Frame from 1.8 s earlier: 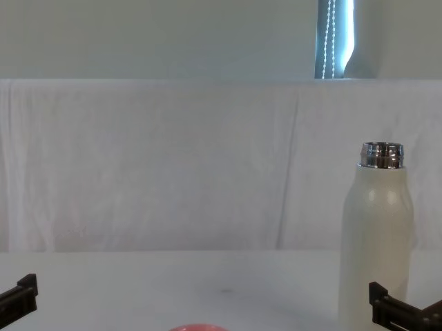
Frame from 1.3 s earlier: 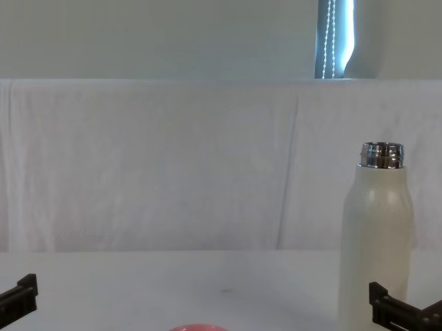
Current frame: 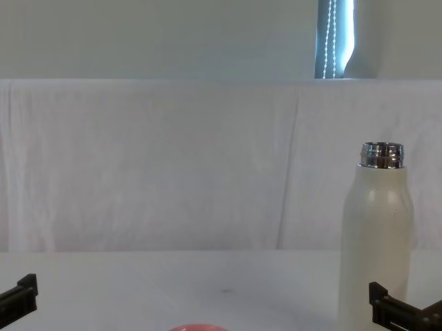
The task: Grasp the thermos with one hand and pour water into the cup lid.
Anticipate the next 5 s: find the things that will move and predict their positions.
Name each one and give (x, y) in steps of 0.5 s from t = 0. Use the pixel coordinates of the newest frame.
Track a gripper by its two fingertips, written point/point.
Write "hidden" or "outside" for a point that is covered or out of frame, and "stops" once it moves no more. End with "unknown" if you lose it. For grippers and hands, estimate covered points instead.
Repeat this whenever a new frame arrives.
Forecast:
robot's right gripper: (372, 281)/outside (372, 281)/outside (372, 281)/outside (372, 281)/outside (372, 290)/(440, 282) (371, 294)/(434, 289) (360, 290)/(420, 284) (357, 286)/(414, 281) (353, 281)/(409, 276) (344, 275)/(400, 270) (343, 276)/(398, 271)

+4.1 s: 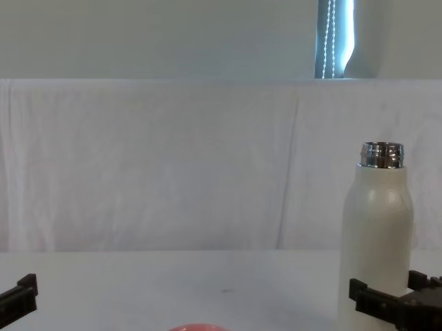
robot's right gripper: (351, 280)/(407, 274) (343, 274)/(399, 269) (343, 277)/(398, 273) (342, 283)/(398, 278) (340, 286)/(395, 282) (339, 283)/(393, 279) (337, 269)/(391, 267) (337, 268)/(390, 267) (337, 268)/(389, 267) (337, 268)/(389, 267) (336, 262)/(389, 256)

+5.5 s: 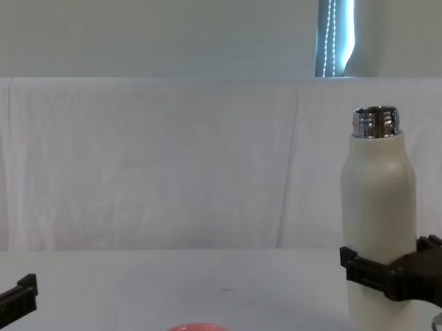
cream thermos with steel neck: (380, 227) (393, 226) (383, 229) (374, 232) (364, 235) (351, 249) (338, 262) (330, 271) (323, 279) (313, 286) (308, 286)
robot's right gripper: (343, 246)/(397, 233) (356, 251)/(412, 229) (363, 253)/(420, 220) (349, 263)/(405, 217) (341, 273)/(391, 216) (338, 284)/(381, 222) (336, 295)/(374, 230) (333, 301)/(366, 234) (329, 306)/(359, 238) (323, 312)/(348, 242) (322, 312)/(343, 241)

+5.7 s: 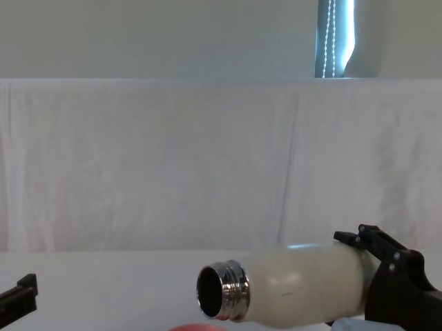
robot's right gripper: (316, 307)/(334, 235) (314, 309)/(330, 238) (314, 307)/(330, 236) (316, 305)/(331, 235) (315, 305)/(329, 234) (312, 305)/(326, 234) stops

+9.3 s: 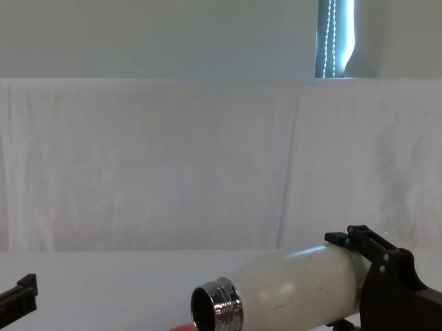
cream thermos with steel neck: (296, 291) (296, 291) (296, 290) (295, 290) (294, 290) (293, 289) (297, 280) (338, 239) (394, 217) (424, 216) (441, 224)
robot's right gripper: (314, 307)/(325, 236) (313, 307)/(325, 236) (313, 306)/(325, 235) (313, 305)/(324, 234) (313, 305)/(324, 234) (311, 309)/(322, 237) (308, 308)/(328, 236) (320, 279)/(361, 220) (365, 249)/(417, 213) (402, 241)/outside (406, 247)/outside

